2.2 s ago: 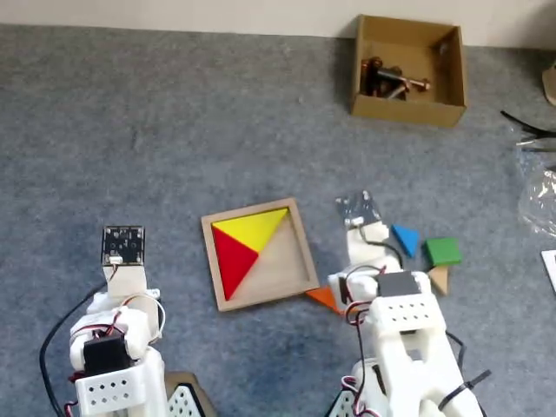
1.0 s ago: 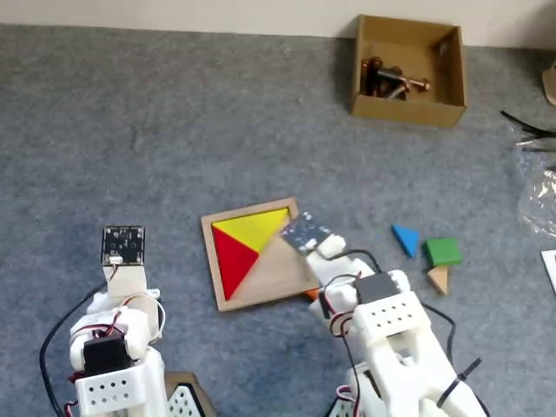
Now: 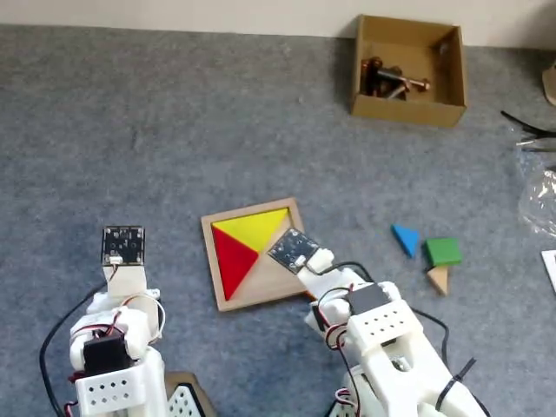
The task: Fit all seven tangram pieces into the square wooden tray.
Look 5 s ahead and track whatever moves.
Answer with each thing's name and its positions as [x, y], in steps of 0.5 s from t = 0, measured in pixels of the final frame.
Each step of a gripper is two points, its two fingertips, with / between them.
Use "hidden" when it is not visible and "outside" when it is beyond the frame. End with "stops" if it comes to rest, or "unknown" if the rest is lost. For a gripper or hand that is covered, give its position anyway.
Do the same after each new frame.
orange parallelogram piece: [334, 303] [329, 303] [327, 303] [332, 303] [335, 285] [335, 255] [348, 242] [358, 231] [366, 222] [374, 212] [375, 204]
right gripper: [327, 314]/[347, 295] [325, 312]/[342, 296] [324, 311]/[339, 297] [329, 311]/[344, 298] [332, 293]/[348, 281] [331, 262]/[348, 252] [341, 246]/[361, 239] [351, 236]/[370, 227] [360, 228]/[378, 216] [369, 220]/[386, 205] [370, 212]/[386, 195]

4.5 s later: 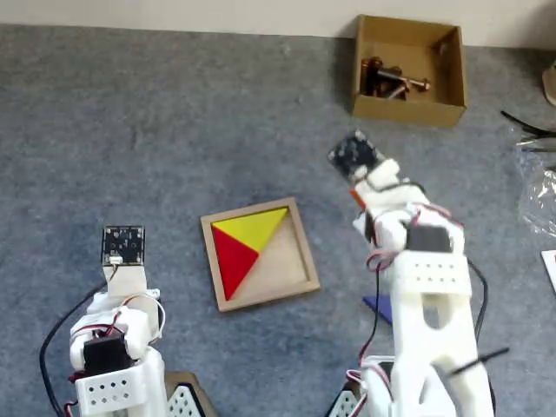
orange parallelogram piece: [374, 212] [375, 204] [375, 196] [375, 196] [376, 196] [377, 174] [377, 174] hidden [377, 174] stops
right gripper: [369, 220]/[386, 205] [370, 212]/[386, 195] [371, 205]/[386, 185] [373, 204]/[387, 181] [375, 207]/[387, 183] [377, 207]/[390, 186] [377, 207]/[395, 194] [375, 197]/[397, 189] [384, 182]/[404, 178] [389, 174]/[406, 172] [388, 173]/[402, 171]

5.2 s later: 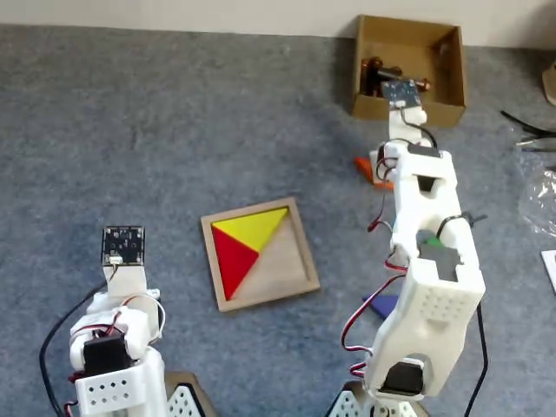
orange parallelogram piece: [377, 174] [357, 178] [343, 188] [341, 206] [341, 238] [341, 244] [341, 244] [341, 245] [341, 244] [340, 239] [338, 233]
right gripper: [387, 174]/[400, 172] [365, 176]/[378, 174] [347, 183]/[361, 180] [345, 200]/[357, 196] [341, 227]/[353, 222] [342, 226]/[353, 223] [342, 234]/[352, 231] [341, 239]/[352, 235] [341, 239]/[351, 235] [339, 233]/[350, 229] [336, 224]/[348, 220]

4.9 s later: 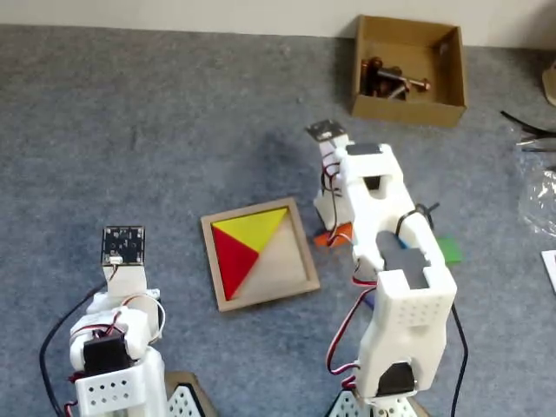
orange parallelogram piece: [339, 235] [335, 225] [335, 227] [335, 229] [333, 230] [332, 229] hidden hidden hidden hidden [342, 223]
right gripper: [337, 228]/[348, 224] [333, 206]/[344, 202] [336, 218]/[347, 215] [339, 229]/[350, 228] [333, 231]/[344, 230] [322, 225]/[333, 226] [324, 233]/[335, 233] [327, 240]/[338, 240] [331, 243]/[342, 241] [336, 246]/[347, 242] [333, 228]/[343, 224]

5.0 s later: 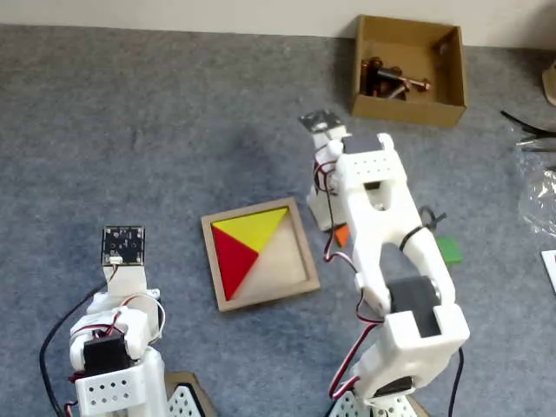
orange parallelogram piece: [342, 223] [342, 223] [342, 223] [342, 223] [341, 225] [341, 225] [338, 228] [339, 231] [357, 228] stops
right gripper: [333, 228]/[343, 224] [334, 219]/[345, 215] [331, 229]/[343, 224] [331, 235]/[344, 228] [328, 228]/[341, 222] [328, 228]/[341, 222] [327, 228]/[343, 221] [321, 232]/[347, 222] [341, 227]/[367, 220] stops

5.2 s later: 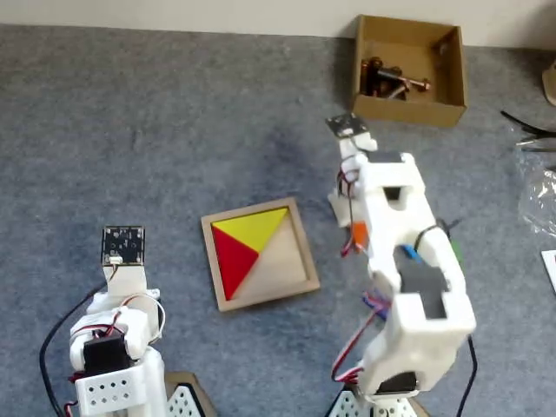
orange parallelogram piece: [356, 227] [356, 227] hidden hidden hidden [356, 222] [337, 242] [303, 257] hidden [283, 256] [283, 256]
right gripper: [344, 227]/[369, 219] [345, 231]/[369, 224] [343, 231]/[367, 224] [347, 231]/[367, 225] [347, 230]/[367, 223] [347, 226]/[367, 220] [329, 245]/[348, 239] [294, 259]/[313, 254] [276, 253]/[295, 248] [274, 257]/[293, 252] [275, 259]/[294, 254]

